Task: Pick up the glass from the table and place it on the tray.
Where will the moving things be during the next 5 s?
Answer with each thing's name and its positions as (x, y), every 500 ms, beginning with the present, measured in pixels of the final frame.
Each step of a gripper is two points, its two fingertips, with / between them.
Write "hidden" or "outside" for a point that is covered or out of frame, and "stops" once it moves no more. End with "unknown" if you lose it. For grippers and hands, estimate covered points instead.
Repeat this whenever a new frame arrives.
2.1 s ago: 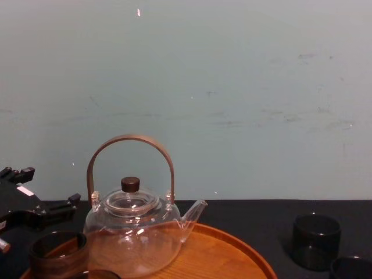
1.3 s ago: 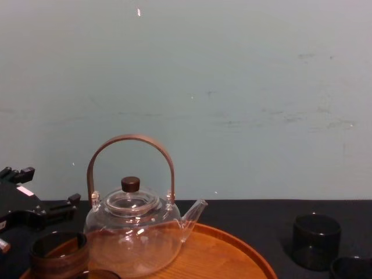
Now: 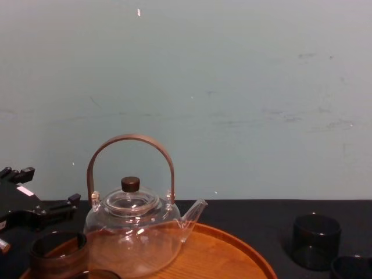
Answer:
dark tinted glass: (354, 272) (344, 261) (292, 250) (244, 252) (219, 260) (209, 269) (199, 277) stops
right gripper: outside (334, 266)/(358, 239) (284, 253)/(308, 224) (233, 260)/(256, 224) (207, 269)/(230, 238) (198, 274)/(219, 257) (189, 278)/(208, 277) (189, 278)/(209, 278) (189, 278)/(211, 278) (211, 278)/(232, 274) (247, 278)/(266, 266)

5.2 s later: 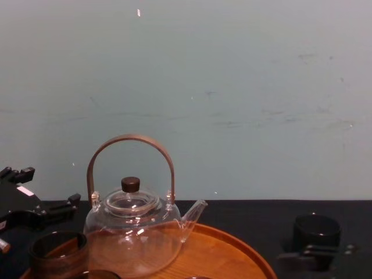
dark tinted glass: (316, 242) (316, 242) (316, 242) (316, 242) (316, 242) (316, 242) (316, 242) (316, 242) (316, 237) (316, 227) (298, 213)
right gripper: (262, 278)/(280, 263) (300, 259)/(327, 241) (332, 244)/(365, 224) (331, 246)/(367, 231) (317, 242)/(352, 228) (306, 240)/(341, 226) (297, 239)/(333, 224) (295, 239)/(331, 224) (297, 235)/(330, 220) (300, 224)/(330, 209) (283, 213)/(312, 194)

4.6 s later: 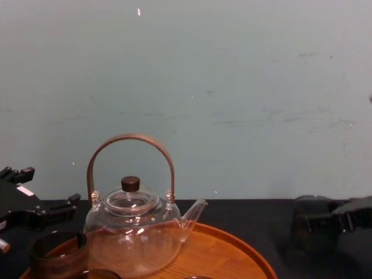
dark tinted glass: (316, 224) (294, 211) (262, 212) (232, 224) (226, 241) (227, 253) (228, 257) stops
right gripper: (300, 222)/(330, 207) (278, 211)/(308, 191) (244, 213)/(273, 190) (213, 226)/(243, 200) (210, 244)/(238, 217) (210, 260)/(237, 232) (211, 266)/(239, 237) (214, 266)/(242, 235) (226, 260)/(254, 230) (239, 255)/(266, 224) (268, 233)/(298, 206)

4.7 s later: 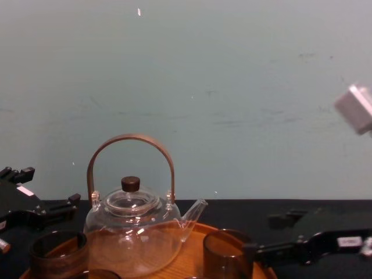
right gripper: (244, 252)/(271, 221) (284, 220)/(315, 195) (320, 199)/(356, 179) (336, 220)/(371, 200) (334, 225)/(371, 205) stops

